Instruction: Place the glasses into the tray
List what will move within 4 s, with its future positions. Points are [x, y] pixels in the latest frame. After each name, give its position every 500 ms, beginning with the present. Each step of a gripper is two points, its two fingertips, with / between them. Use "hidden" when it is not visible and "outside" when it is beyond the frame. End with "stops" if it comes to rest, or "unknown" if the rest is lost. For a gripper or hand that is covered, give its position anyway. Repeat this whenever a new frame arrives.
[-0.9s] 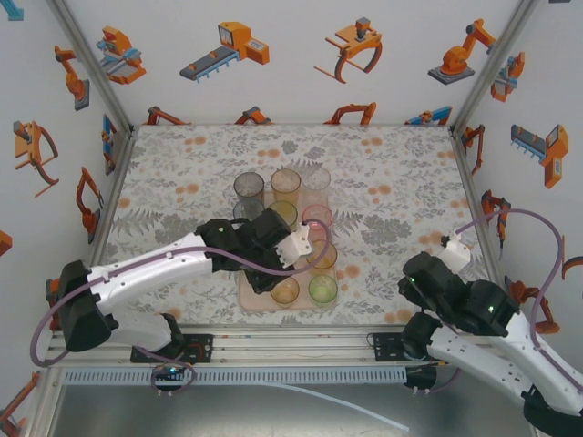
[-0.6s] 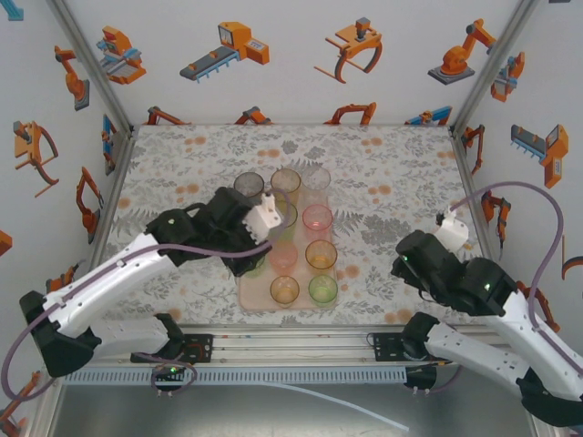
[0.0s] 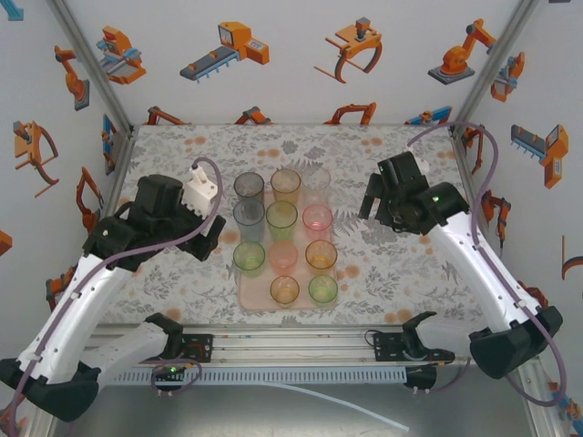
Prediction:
robot's left gripper: [196, 212]/[219, 229] [161, 199]/[195, 203] [150, 212]/[181, 207] [162, 211]/[191, 207] [164, 211]/[193, 207] stops
robot's right gripper: [375, 200]/[406, 209] [384, 184]/[420, 192] [392, 192]/[427, 197] [403, 214]/[436, 222] [402, 215]/[434, 222] [404, 209]/[435, 216] [402, 207]/[433, 213] stops

